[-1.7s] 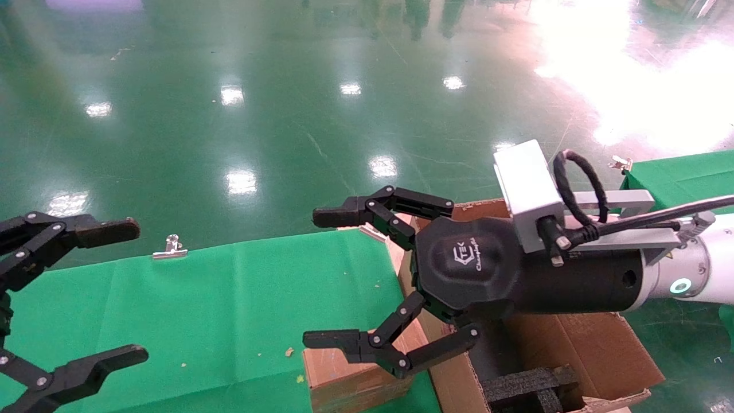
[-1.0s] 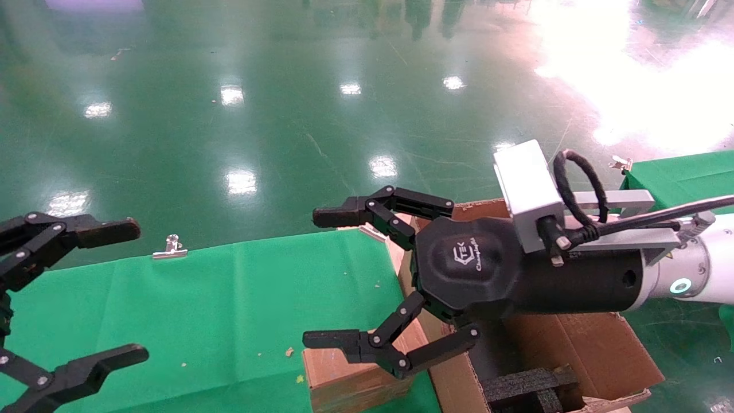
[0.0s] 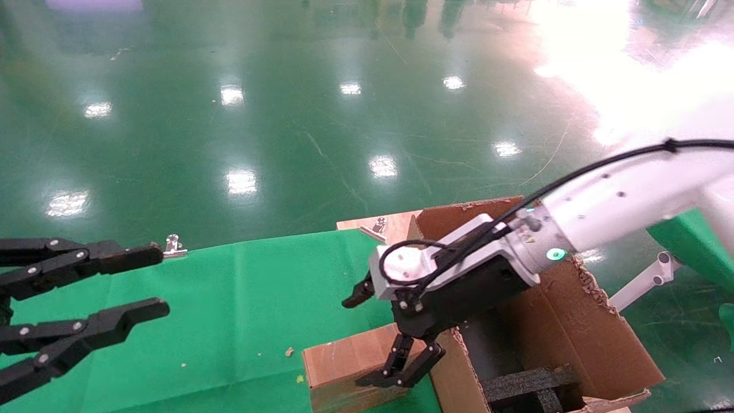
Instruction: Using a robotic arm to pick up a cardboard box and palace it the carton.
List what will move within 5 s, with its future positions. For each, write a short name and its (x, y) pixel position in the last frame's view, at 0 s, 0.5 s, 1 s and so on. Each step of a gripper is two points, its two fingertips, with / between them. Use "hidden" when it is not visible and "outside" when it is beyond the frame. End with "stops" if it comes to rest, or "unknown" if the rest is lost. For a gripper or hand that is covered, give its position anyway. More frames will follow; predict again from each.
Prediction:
small brown cardboard box: (362, 369) (362, 369) (362, 369) (362, 369) (362, 369) (365, 370) (360, 311) (392, 220) (453, 228) (519, 262) (585, 296)
robot's left gripper: (75, 326)/(70, 272) (79, 303)/(78, 290) (79, 299)/(79, 293) (79, 305)/(77, 288) (74, 328)/(69, 270) (59, 356)/(53, 255) (50, 367)/(45, 250) stops
robot's right gripper: (359, 382)/(345, 320) (381, 385)/(357, 332) (389, 378)/(361, 330) (388, 378)/(361, 331) (384, 376)/(362, 338) (375, 367)/(365, 348) (369, 303)/(362, 291) (399, 208)/(394, 195) (507, 187)/(504, 175) (577, 238)/(575, 227) (584, 274)/(586, 265)

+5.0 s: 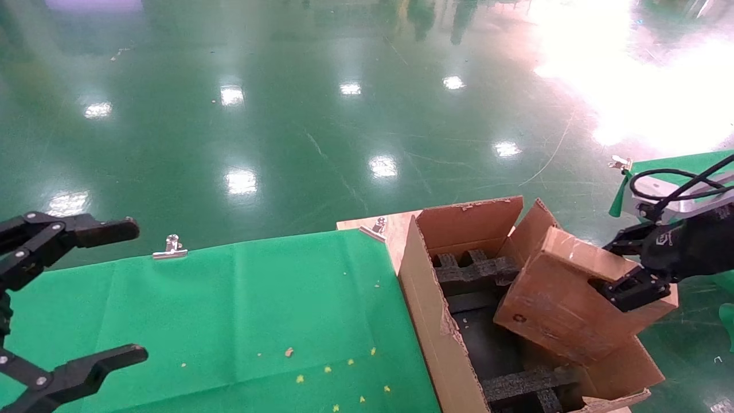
small brown cardboard box: (585, 296) (580, 292) (575, 288) (570, 283) (573, 290) (571, 288) (564, 293) (555, 300) (547, 307) (543, 317) (542, 323)
robot's right gripper: (584, 274)/(586, 265) (574, 269)/(578, 263) (569, 268)/(574, 263) (576, 263)/(583, 260) (581, 264)/(588, 262) (577, 265)/(585, 263) (568, 273)/(576, 271) (556, 284)/(564, 282) (545, 291)/(552, 288) (542, 306)/(549, 304) (540, 315)/(547, 313)

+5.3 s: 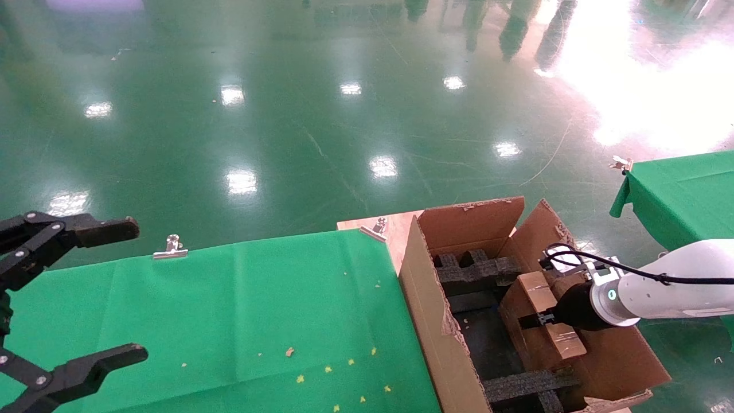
small brown cardboard box: (542, 324) (536, 326) (529, 329) (522, 332) stops
robot's right gripper: (539, 316)/(546, 314) (538, 316)/(548, 313) (534, 313)/(555, 307) (519, 271)/(551, 260) (469, 205)/(505, 191) (444, 196)/(480, 183) (409, 214)/(442, 195) (346, 246)/(374, 214) (301, 281)/(321, 228) (297, 317)/(306, 233) (313, 335)/(315, 234)

